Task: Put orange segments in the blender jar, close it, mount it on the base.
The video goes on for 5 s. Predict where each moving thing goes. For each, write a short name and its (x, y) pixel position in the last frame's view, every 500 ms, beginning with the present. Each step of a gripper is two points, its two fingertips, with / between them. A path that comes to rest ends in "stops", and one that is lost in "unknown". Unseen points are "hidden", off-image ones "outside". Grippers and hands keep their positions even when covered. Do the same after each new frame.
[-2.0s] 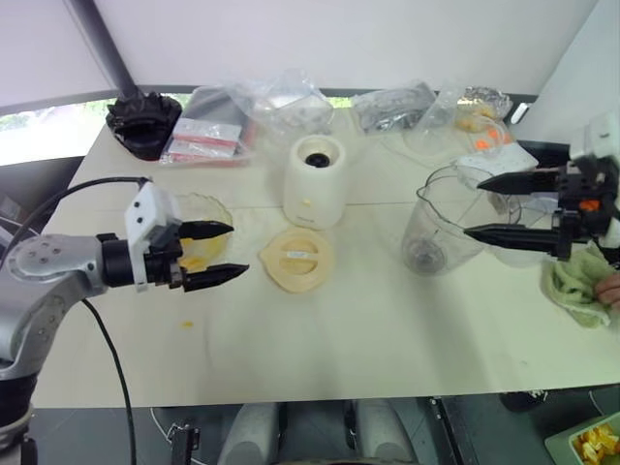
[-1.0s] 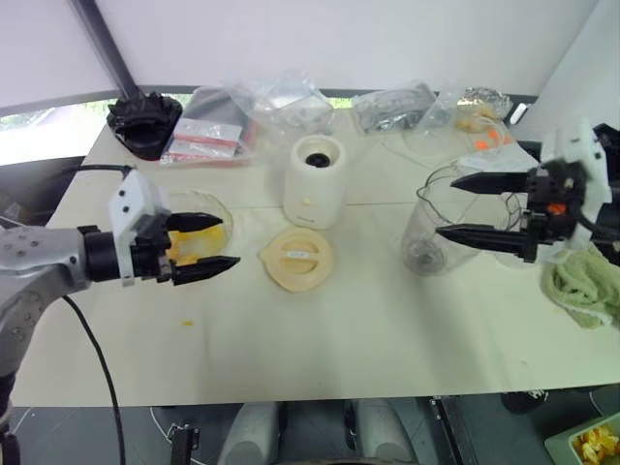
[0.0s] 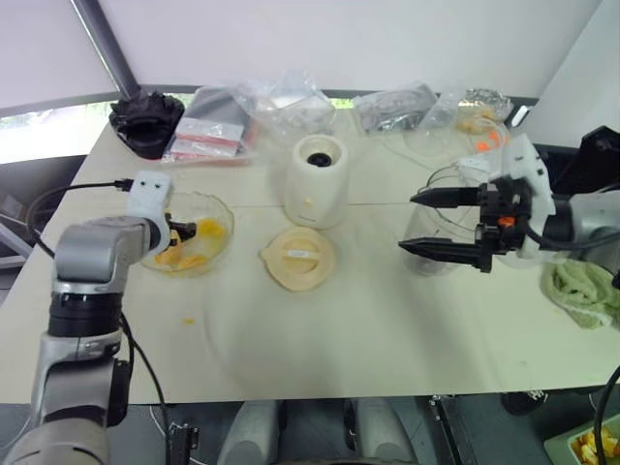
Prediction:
peeled orange segments: (167, 252) (167, 252) (167, 252) hidden hidden hidden hidden (280, 66) (407, 109) (486, 204) (442, 258)
translucent measuring cup: (532, 232) (532, 232) (532, 232) (532, 232) (532, 232) (532, 232) (532, 232) (546, 239) stops
left gripper: (197, 228)/(160, 213) (180, 234)/(141, 223) (192, 235)/(153, 231) (193, 241)/(155, 239) (198, 243)/(157, 242) (203, 246)/(158, 246) (198, 215)/(158, 215) (273, 90)/(259, 88) (428, 105)/(418, 99) (524, 196)/(509, 182) (494, 197)/(462, 164)
right gripper: (397, 244)/(409, 200) (395, 246)/(408, 201) (402, 242)/(417, 199) (405, 244)/(421, 201) (406, 244)/(423, 201) (408, 242)/(425, 199) (407, 242)/(425, 199) (415, 246)/(438, 202) (459, 269)/(501, 229) (506, 299)/(566, 265) (524, 300)/(589, 269)

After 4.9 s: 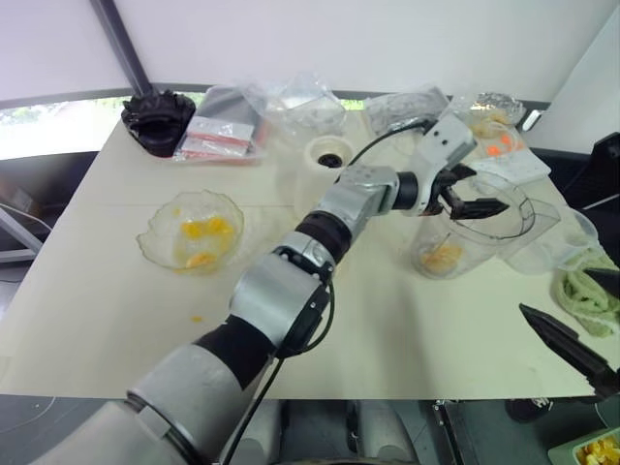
peeled orange segments: (442, 258) (443, 259) (444, 260) (433, 255) (426, 253) stops
clear blender jar: (471, 225) (474, 226) (473, 226) (461, 222) (454, 219) stops
translucent measuring cup: (549, 240) (552, 242) (551, 241) (540, 236) (533, 232) (531, 231) (529, 229) (529, 231) stops
left gripper: (510, 206)/(477, 172) (433, 161)/(405, 130) (354, 222)/(335, 189) (337, 255)/(318, 223) (336, 256)/(317, 224) (335, 251)/(314, 219) (335, 249)/(313, 217) (337, 248)/(316, 216) (339, 247)/(318, 215) (342, 246)/(321, 214) (344, 245)/(322, 212)
right gripper: (518, 304)/(583, 270) (546, 285)/(612, 263) (564, 270)/(618, 263) (576, 267)/(618, 260) (573, 249)/(617, 244) (564, 241)/(609, 236) (558, 238)/(601, 234) (550, 244)/(594, 240) (543, 250)/(587, 246) (547, 249)/(587, 245) (557, 244)/(587, 239)

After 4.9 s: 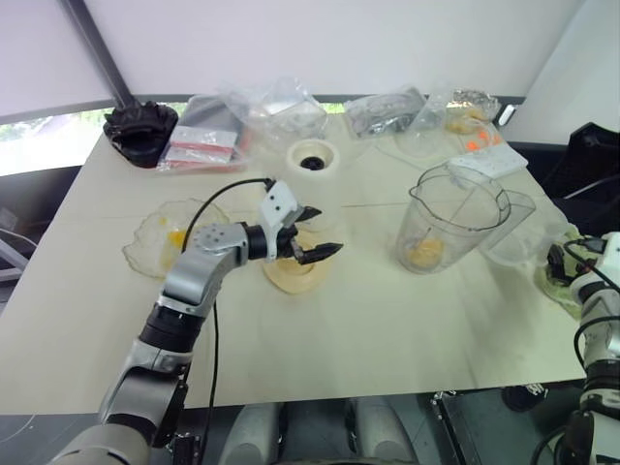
translucent measuring cup: (529, 233) (533, 239) (535, 243) (535, 236) (546, 230) (584, 185) (593, 138) (586, 129) (582, 142) (572, 147) (567, 153)
left gripper: (344, 245)/(323, 212) (343, 245)/(322, 212) (343, 245)/(322, 212) (342, 246)/(322, 213) (344, 247)/(323, 214) (344, 248)/(323, 214) (346, 249)/(325, 215) (350, 247)/(330, 213) (353, 245)/(334, 211) stops
right gripper: (554, 244)/(587, 240) (566, 242)/(585, 236) (573, 243)/(584, 235) (573, 228)/(584, 224) (576, 219)/(588, 217) outside outside outside outside outside outside

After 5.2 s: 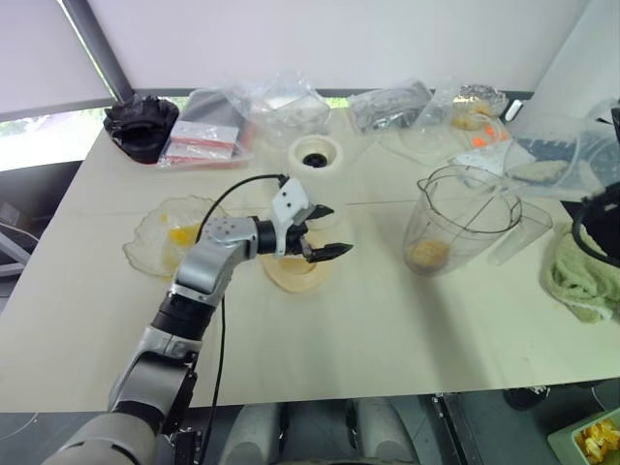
peeled orange segments: (428, 253) (428, 253) (428, 253) (425, 252) (425, 252) (425, 252) (426, 252) (428, 253) (440, 259) stops
clear blender jar: (460, 220) (460, 220) (460, 220) (457, 219) (457, 219) (457, 219) (458, 219) (459, 220) (475, 227) (472, 225) (477, 229)
translucent measuring cup: (567, 157) (591, 170) (618, 228) (596, 278) (575, 300) (574, 287) (565, 295) (565, 295) (576, 311) (573, 309) (575, 314)
left gripper: (354, 245)/(335, 211) (354, 246)/(335, 212) (355, 247)/(336, 212) (352, 250)/(332, 215) (350, 253)/(330, 218) (350, 252)/(330, 218) (349, 252)/(330, 217) (352, 253)/(332, 218) (354, 254)/(334, 218) (348, 245)/(331, 210) (323, 255)/(319, 219)
right gripper: outside outside outside outside (615, 327)/(618, 325) (607, 313)/(618, 312) (592, 321)/(617, 323) (588, 324)/(618, 325) (588, 347)/(618, 347) outside (531, 238)/(591, 230)

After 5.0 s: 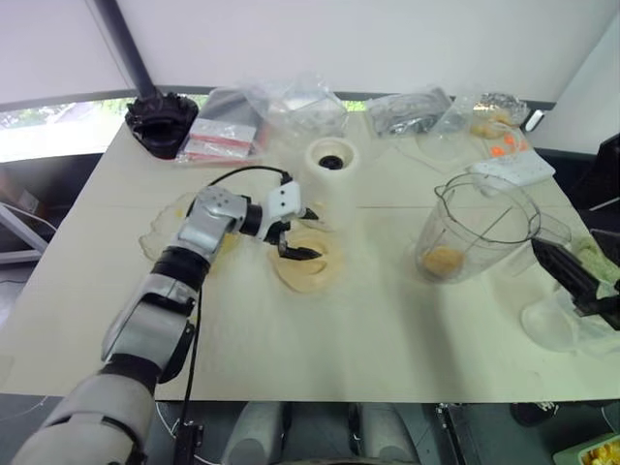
peeled orange segments: (443, 260) (441, 259) (441, 259) (440, 259) (439, 259) (439, 259) (440, 258) (436, 252) (414, 248) (365, 258) (326, 263)
clear blender jar: (477, 229) (475, 228) (475, 228) (474, 227) (472, 227) (472, 227) (475, 227) (473, 222) (449, 224) (392, 229) (342, 233)
cream blender lid: (307, 261) (307, 261) (307, 261) (307, 260) (308, 257) (319, 249) (331, 242) (329, 236) (319, 196) (331, 117) (359, 163)
translucent measuring cup: (575, 314) (573, 312) (573, 312) (572, 311) (570, 309) (570, 309) (564, 303) (563, 302) (557, 295) stops
left gripper: (323, 255)/(319, 219) (315, 263)/(314, 231) (314, 270)/(314, 239) (316, 268)/(314, 242) (317, 258)/(315, 246) (329, 250)/(326, 237) (341, 244)/(338, 230) (340, 238)/(336, 223) (328, 197)/(323, 180) (342, 117)/(332, 96) (367, 164)/(361, 142)
right gripper: (531, 238)/(591, 230) (525, 246)/(586, 242) (531, 249)/(592, 246) (535, 248)/(596, 247) (520, 256)/(581, 262) (518, 247)/(572, 248) (517, 245)/(563, 241) (520, 231)/(546, 228) (497, 231)/(518, 230) (441, 229)/(460, 226) (392, 224)/(413, 221)

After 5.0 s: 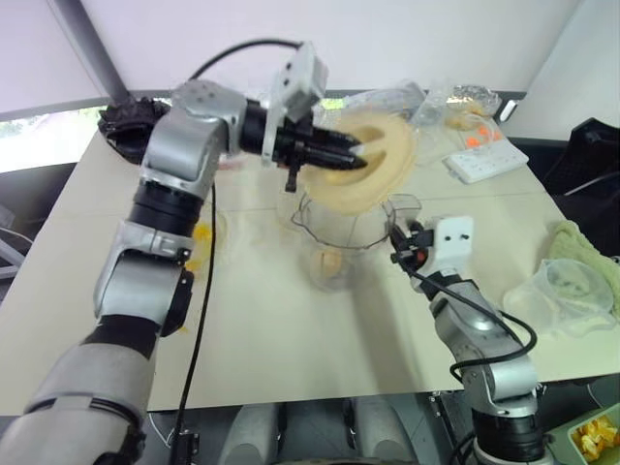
peeled orange segments: (326, 263) (324, 264) (321, 265) (321, 265) (323, 264) (323, 263) (323, 262) (322, 261) (325, 217) (326, 144) (317, 100)
clear blender jar: (342, 233) (335, 234) (329, 235) (332, 236) (334, 237) (333, 235) (333, 233) (332, 232) (340, 182) (347, 102) (336, 52)
cream blender lid: (359, 163) (339, 197) (324, 219) (329, 218) (331, 213) (327, 207) (327, 204) (327, 202) (340, 146) (353, 55) (342, 0)
translucent measuring cup: (559, 297) (553, 294) (545, 289) (544, 292) (549, 296) (557, 301) (561, 302) (560, 301) (563, 301) stops
left gripper: (367, 164)/(361, 142) (349, 197)/(343, 179) (335, 219)/(330, 203) (343, 218)/(338, 203) (345, 211)/(335, 195) (342, 201)/(324, 180) (345, 180)/(322, 166) (305, 137)/(268, 125) (278, 167)/(239, 151) (279, 196)/(241, 179) (281, 215)/(243, 198)
right gripper: (392, 224)/(413, 221) (381, 222)/(401, 218) (372, 219)/(390, 214) (375, 221)/(391, 215) (376, 221)/(393, 216) (373, 213)/(391, 209) (373, 209)/(391, 204) (374, 209)/(392, 204) (389, 157)/(407, 151) (406, 69)/(425, 62) (400, 15)/(422, 11)

